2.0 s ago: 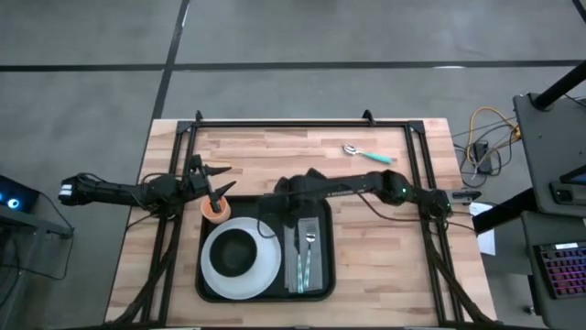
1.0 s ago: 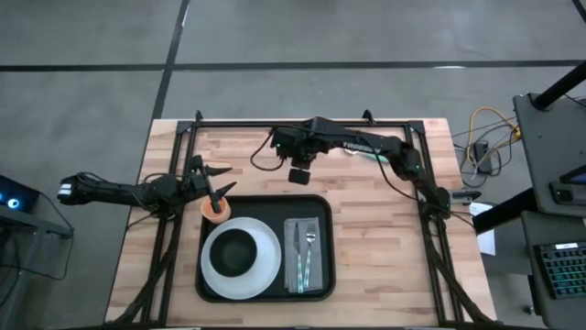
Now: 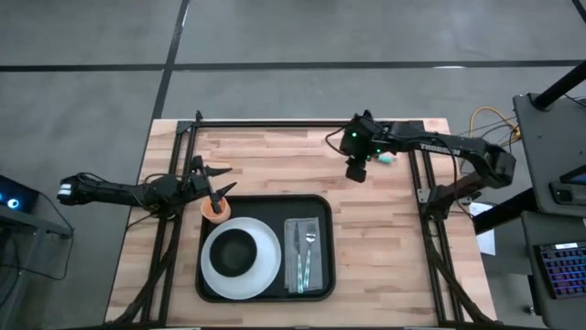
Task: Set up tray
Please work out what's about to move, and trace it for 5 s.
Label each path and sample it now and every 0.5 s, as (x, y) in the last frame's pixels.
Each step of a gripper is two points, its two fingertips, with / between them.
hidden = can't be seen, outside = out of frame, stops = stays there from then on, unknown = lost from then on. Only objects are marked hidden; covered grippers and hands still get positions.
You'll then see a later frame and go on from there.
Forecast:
spoon with teal handle: (367, 154) (367, 154) (367, 154) (367, 154) (367, 154) (367, 154) (366, 154) (360, 169) (352, 187) (343, 206) (334, 228)
robot's right gripper: (345, 162)/(347, 156) (359, 159)/(362, 149) (370, 154)/(374, 145) (369, 160)/(372, 152) (364, 160)/(367, 153) (367, 157)/(368, 156) (366, 157)/(366, 156) (362, 160)/(363, 159) (349, 177)/(350, 176) (342, 205)/(343, 204) (334, 226)/(336, 226)

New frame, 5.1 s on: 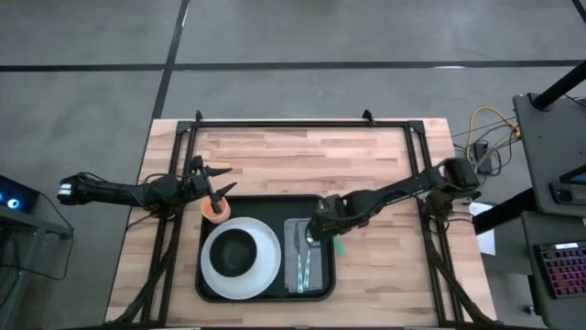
spoon with teal handle: (332, 233) (317, 245) (302, 257) stops
robot's right gripper: (330, 230)/(332, 230) (306, 248)/(308, 247) (295, 258)/(297, 258) (299, 256)/(301, 256) (302, 254)/(304, 254) (306, 258)/(309, 258) (303, 259)/(308, 259) (298, 260)/(308, 259) (283, 265)/(293, 262) (273, 245)/(281, 238) (262, 245)/(266, 235)

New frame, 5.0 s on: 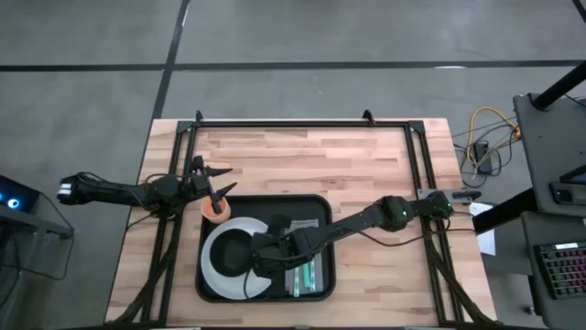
robot's right gripper: (262, 245)/(266, 235) (262, 244)/(262, 234) (270, 244)/(269, 235) (297, 224)/(295, 215) (333, 218)/(331, 210) (353, 216)/(351, 207) (367, 215)/(364, 206) (375, 218)/(373, 209) (372, 213)/(371, 204) (367, 205)/(366, 198) (367, 205)/(366, 198)

